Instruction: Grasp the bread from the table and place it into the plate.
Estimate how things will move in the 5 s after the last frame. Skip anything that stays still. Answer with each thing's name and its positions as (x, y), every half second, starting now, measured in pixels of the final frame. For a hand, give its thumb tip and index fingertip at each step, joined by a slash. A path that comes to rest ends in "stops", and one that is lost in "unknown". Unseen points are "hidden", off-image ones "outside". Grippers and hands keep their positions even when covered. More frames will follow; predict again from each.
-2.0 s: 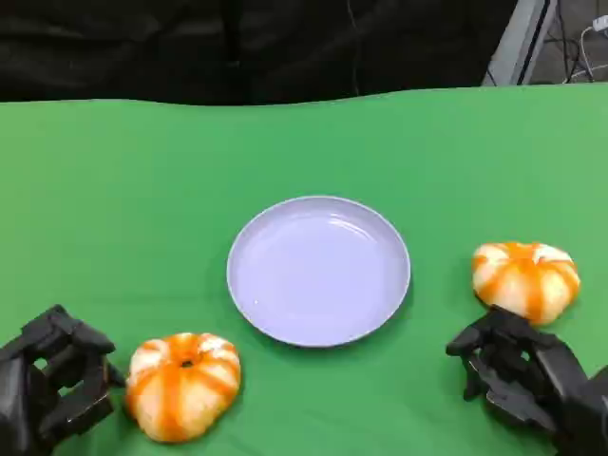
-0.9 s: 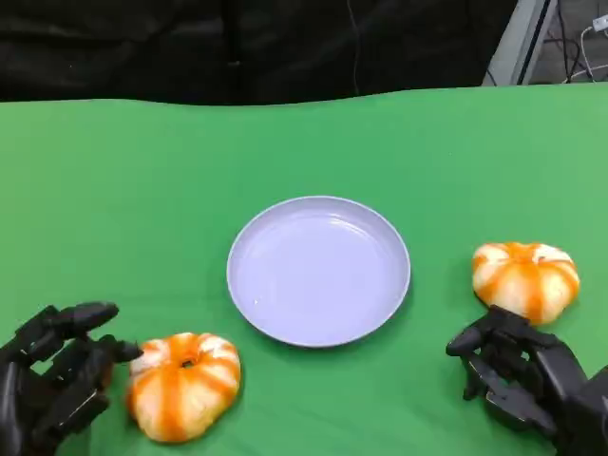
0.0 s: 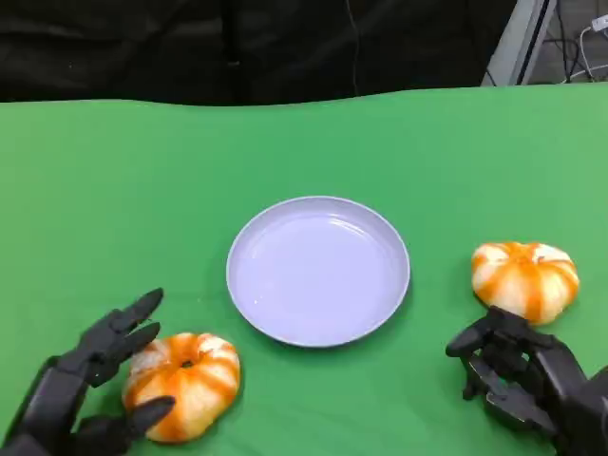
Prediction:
orange striped bread: (181, 387) (181, 385) (179, 384) (179, 384) (177, 382) (176, 377) (163, 369) (153, 364) (148, 358) (151, 342) (177, 292)
left robot hand: (172, 402)/(161, 293) (201, 451)/(214, 340) (202, 451)/(220, 353) (189, 441)/(220, 353) (185, 429)/(218, 354) (188, 417)/(211, 358) (183, 408)/(192, 357) (174, 404)/(182, 351) (169, 400)/(178, 345) (170, 387)/(181, 331) (192, 341)/(208, 288)

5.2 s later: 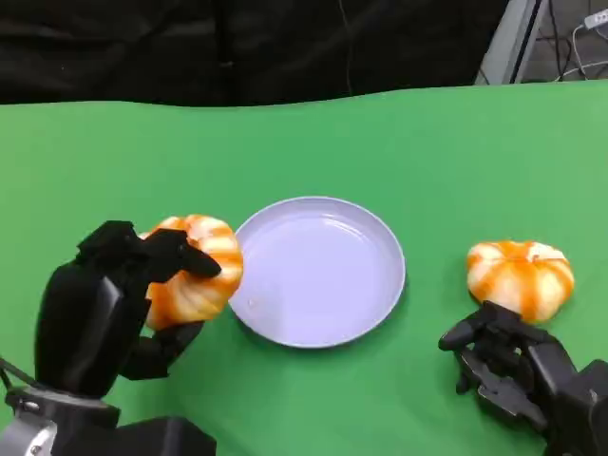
orange striped bread: (187, 272) (205, 265) (253, 256) (286, 251) (301, 262) (316, 274) (320, 276) stops
left robot hand: (201, 322)/(219, 271) (217, 315)/(237, 265) (261, 303)/(282, 256) (295, 294)/(315, 250) (299, 301)/(331, 258) (304, 308)/(347, 267) (307, 300)/(356, 249) (314, 292)/(346, 204) (300, 253)/(310, 175) (211, 237)/(226, 161) (144, 280)/(159, 208)
right robot hand: (464, 353)/(441, 345) (463, 353)/(439, 345) (459, 353)/(436, 344) (454, 358)/(430, 348) stops

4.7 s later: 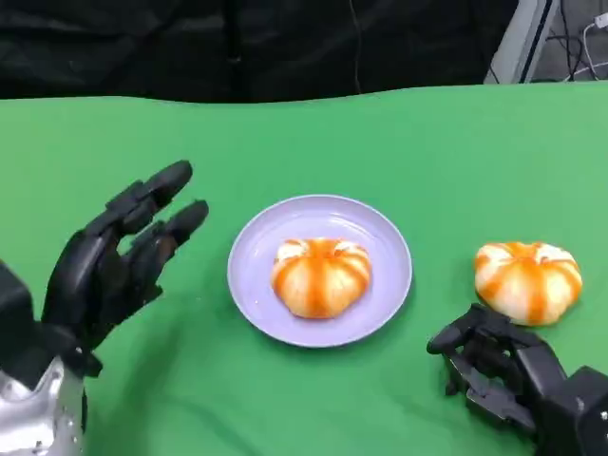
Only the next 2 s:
left robot hand: (173, 241)/(188, 165) (125, 306)/(140, 237) (107, 347)/(115, 278) (116, 352)/(113, 290) (105, 351)/(124, 310)

